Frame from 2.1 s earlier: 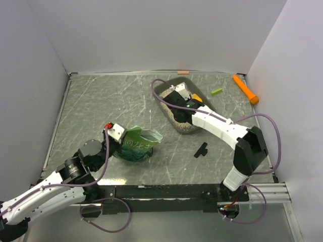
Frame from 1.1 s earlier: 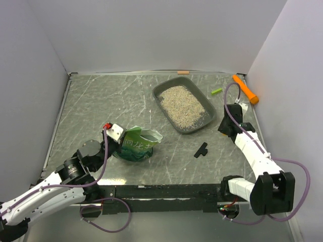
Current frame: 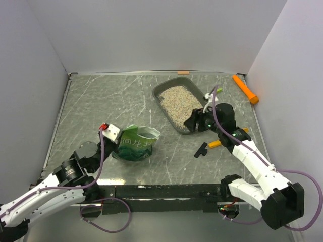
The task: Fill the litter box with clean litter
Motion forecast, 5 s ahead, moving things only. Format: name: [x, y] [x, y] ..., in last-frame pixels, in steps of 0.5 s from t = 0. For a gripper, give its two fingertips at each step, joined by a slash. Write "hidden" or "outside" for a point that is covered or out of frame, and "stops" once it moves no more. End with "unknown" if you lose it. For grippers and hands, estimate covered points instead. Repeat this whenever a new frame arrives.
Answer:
green litter bag: [135, 143] [129, 143] [129, 143] [134, 142] [141, 140] [147, 138] [151, 141] stops
robot's left gripper: [123, 129]/[123, 129] [115, 130]/[115, 130] [115, 130]/[115, 130] [115, 130]/[115, 130] [116, 129]/[116, 129] [133, 125]/[133, 125] [131, 121]/[136, 127] [131, 126]/[142, 142] [134, 121]/[143, 134] [142, 132]/[143, 137] [141, 135]/[141, 135]
robot's right gripper: [184, 122]/[195, 120] [162, 142]/[165, 130] [151, 140]/[152, 127] [146, 134]/[146, 126] [145, 128]/[145, 128] [158, 120]/[158, 120] [168, 128]/[168, 128] [171, 131]/[171, 131] [170, 132]/[170, 132] [171, 131]/[171, 131] [176, 132]/[181, 124]

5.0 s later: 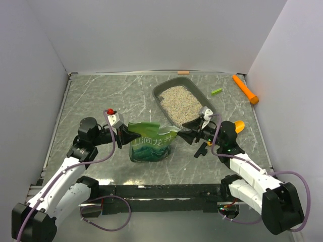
green litter bag: [150, 142] [150, 143] [150, 143] [150, 144] [150, 144] [151, 146] [154, 155] [155, 160] [156, 163] stops
robot's left gripper: [140, 135]/[140, 135] [140, 136]/[140, 136] [140, 136]/[140, 136] [140, 136]/[140, 136] [140, 136]/[140, 136] [139, 137]/[139, 137] [138, 146]/[138, 146] [137, 153]/[137, 153] [134, 162]/[134, 162] [131, 166]/[131, 166] [131, 155]/[132, 156]
robot's right gripper: [177, 132]/[182, 124] [174, 142]/[174, 133] [173, 139]/[172, 132] [172, 137]/[171, 130] [170, 136]/[169, 129] [170, 133]/[170, 133] [175, 145]/[175, 145] [176, 152]/[176, 152] [179, 161]/[179, 161] [180, 166]/[180, 166] [180, 167]/[180, 167]

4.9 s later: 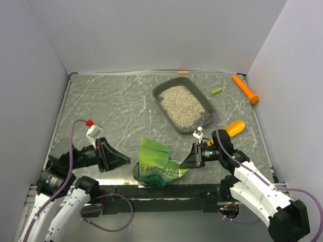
green litter bag: [157, 165] [157, 165] [157, 165] [157, 164] [158, 167] [159, 170] [159, 170] [155, 166] [151, 167] [147, 168] [146, 169]
robot's left gripper: [130, 158]/[130, 160] [132, 145]/[134, 149] [143, 150]/[146, 159] [150, 153]/[153, 165] [152, 157]/[153, 169] [152, 167]/[152, 167] [151, 165]/[151, 165] [146, 161]/[146, 161] [143, 161]/[143, 161] [139, 162]/[139, 162] [139, 162]/[139, 162]
robot's right gripper: [180, 167]/[180, 167] [179, 166]/[179, 166] [178, 166]/[178, 166] [177, 167]/[177, 167] [176, 166]/[176, 166] [176, 166]/[177, 167] [181, 140]/[188, 134] [169, 162]/[170, 148] [159, 165]/[156, 148] [156, 166]/[153, 151] [154, 167]/[152, 152]

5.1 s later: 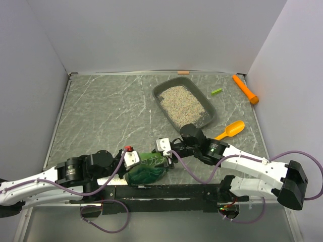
green litter bag: [146, 169] [145, 170] [146, 171] [147, 171] [152, 168] [154, 158] [153, 151] [155, 149] [152, 149] stops
robot's left gripper: [139, 162]/[139, 162] [138, 162]/[138, 162] [148, 158]/[151, 168] [153, 162]/[154, 169] [154, 164]/[154, 164] [152, 145]/[152, 145] [149, 144]/[149, 144] [149, 143]/[149, 143] [146, 144]/[146, 144] stops
robot's right gripper: [154, 167]/[152, 153] [156, 168]/[154, 157] [156, 165]/[156, 165] [158, 166]/[158, 166] [164, 164]/[164, 164] [162, 147]/[162, 147] [159, 144]/[160, 138] [180, 117]/[188, 112] [200, 130]/[208, 133] [200, 144]/[207, 149] [201, 147]/[208, 152]

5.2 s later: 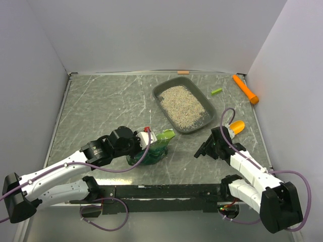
black bag clip: [201, 150] [200, 148] [201, 146] [195, 138] [183, 126] [176, 127] [168, 131] [164, 132] [161, 135] [160, 138] [161, 139]
robot's left gripper: [145, 145]/[145, 145] [145, 146]/[145, 146] [145, 144]/[145, 146] [146, 133]/[149, 138] [148, 121]/[154, 128] [153, 119]/[159, 126] [157, 119]/[162, 125] [159, 122]/[159, 122] [157, 125]/[157, 126] [156, 130]/[156, 131] [158, 132]/[158, 133]
robot's right gripper: [202, 148]/[208, 153] [203, 149]/[205, 151] [204, 145]/[204, 145] [205, 139]/[205, 139] [186, 125]/[186, 125] [181, 126]/[181, 126] [172, 130]/[172, 130] [167, 129]/[167, 129] [167, 132]/[172, 119] [163, 142]/[165, 127] [162, 141]/[162, 136]

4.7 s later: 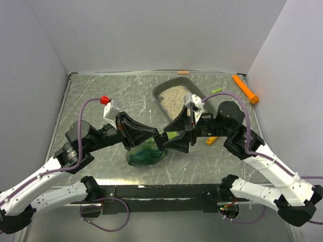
black bag clip: [160, 140] [161, 139] [163, 133] [165, 127] [166, 123] [164, 129] [160, 136] [158, 134] [158, 136] [160, 137] [161, 139]
robot's left gripper: [157, 131]/[157, 132] [156, 129]/[158, 135] [140, 127]/[147, 138] [142, 135]/[148, 143] [143, 140]/[147, 145] [145, 144]/[145, 144] [145, 144]/[145, 144] stops
robot's right gripper: [163, 145]/[163, 130] [162, 139]/[162, 139] [167, 128]/[168, 127] [173, 122]/[174, 120] [170, 123]/[171, 121] [168, 131]/[168, 128] [162, 137]/[162, 135] [159, 134]/[158, 132] [159, 136]/[158, 134] [162, 138]/[161, 136] [165, 138]/[165, 136]

